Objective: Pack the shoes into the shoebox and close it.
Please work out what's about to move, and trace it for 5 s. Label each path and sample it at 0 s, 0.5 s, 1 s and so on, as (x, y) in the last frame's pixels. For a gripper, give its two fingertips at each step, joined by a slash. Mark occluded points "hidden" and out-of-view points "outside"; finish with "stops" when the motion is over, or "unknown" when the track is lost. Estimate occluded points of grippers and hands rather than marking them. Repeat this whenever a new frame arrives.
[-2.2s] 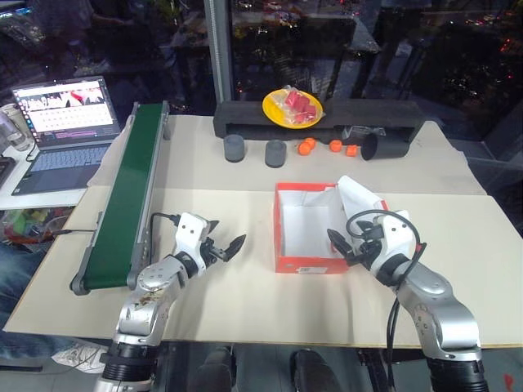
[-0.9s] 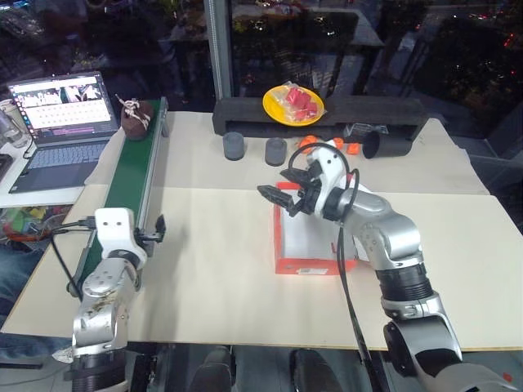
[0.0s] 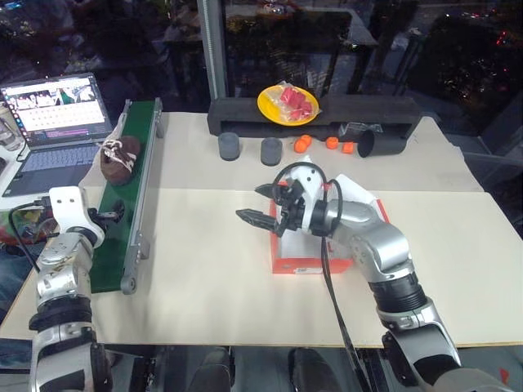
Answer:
brown shoe with white laces: (119, 159) (118, 181) (175, 151) (273, 99) (313, 108) (349, 112) (341, 187) (328, 238) (325, 239) stops
left gripper: (83, 199)/(121, 200) (96, 200)/(131, 205) (153, 160)/(182, 174) (245, 111)/(276, 133) (249, 118)/(280, 139) (198, 114)/(232, 130) (202, 133)/(236, 149) (208, 148)/(241, 163) (194, 147)/(229, 161) (139, 168)/(177, 174) (101, 183)/(141, 185)
right gripper: (235, 212)/(254, 189) (235, 212)/(255, 188) (256, 169)/(271, 162) (296, 90)/(303, 109) (329, 74)/(334, 90) (360, 86)/(365, 98) (342, 168)/(349, 169) (324, 220)/(332, 214) (299, 182)/(322, 169) (272, 184)/(295, 169) (247, 195)/(268, 177)

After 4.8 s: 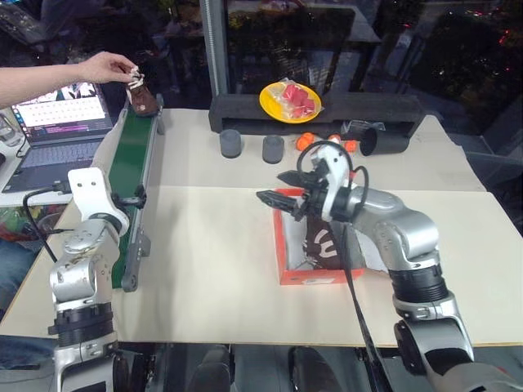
brown shoe with white laces: (141, 96) (141, 110) (132, 131) (127, 154) (127, 182) (124, 180) (215, 132) (286, 128) (312, 133) (323, 141) (318, 164)
left gripper: (101, 183)/(141, 185) (101, 183)/(141, 185) (110, 154)/(150, 153) (113, 160)/(146, 159) (105, 178)/(136, 173) (102, 177)/(127, 169) (196, 142)/(219, 142) (270, 123)/(291, 131) (264, 115)/(289, 122) (221, 108)/(251, 113) (196, 114)/(229, 120)
right gripper: (256, 194)/(276, 176) (235, 198)/(255, 178) (240, 186)/(263, 164) (253, 198)/(273, 174) (257, 196)/(276, 171) (257, 195)/(276, 170) (280, 120)/(293, 133) (299, 98)/(306, 115) (316, 94)/(321, 111) (327, 107)/(333, 120) (327, 137)/(333, 145)

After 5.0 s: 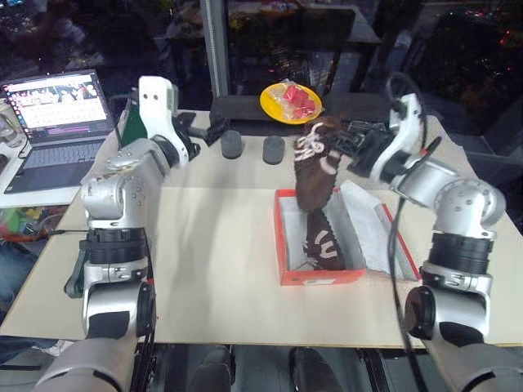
brown shoe with white laces: (324, 239) (324, 239) (324, 239) (322, 247) (326, 247) (333, 241) (338, 234) (338, 234) (338, 234) (338, 234) hidden
brown shoe with white laces: (318, 164) (306, 189) (297, 221) (299, 243) (304, 247) (307, 239) (312, 228) (312, 228) (312, 228) (312, 228) hidden
red shoebox with hinged lid: (319, 237) (319, 237) (315, 237) (311, 243) (315, 246) (327, 240) (333, 232) stops
left gripper: (196, 114)/(229, 120) (227, 169)/(248, 195) (236, 176)/(252, 207) (239, 176)/(254, 207) (239, 182)/(253, 215) (244, 186)/(257, 219) (253, 189)/(261, 224) (269, 197)/(269, 232) (267, 196)/(267, 231) (267, 188)/(269, 224) (270, 166)/(276, 201)
right gripper: (327, 137)/(333, 145) (311, 161)/(316, 164) (301, 196)/(307, 195) (293, 218)/(299, 213) (295, 225)/(302, 219) (297, 224)/(306, 212) (315, 179)/(322, 176) (378, 254)/(384, 253) (390, 266)/(395, 265) (422, 247)/(427, 246) (360, 216)/(365, 215)

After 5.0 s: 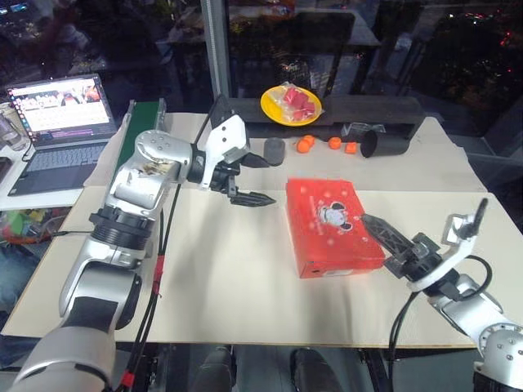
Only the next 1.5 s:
left gripper: (270, 166)/(276, 201) (266, 176)/(273, 211) (253, 181)/(268, 210) (240, 186)/(264, 207)
right gripper: (360, 216)/(365, 215) (317, 217)/(322, 213) (350, 227)/(368, 225) (395, 234)/(430, 236)

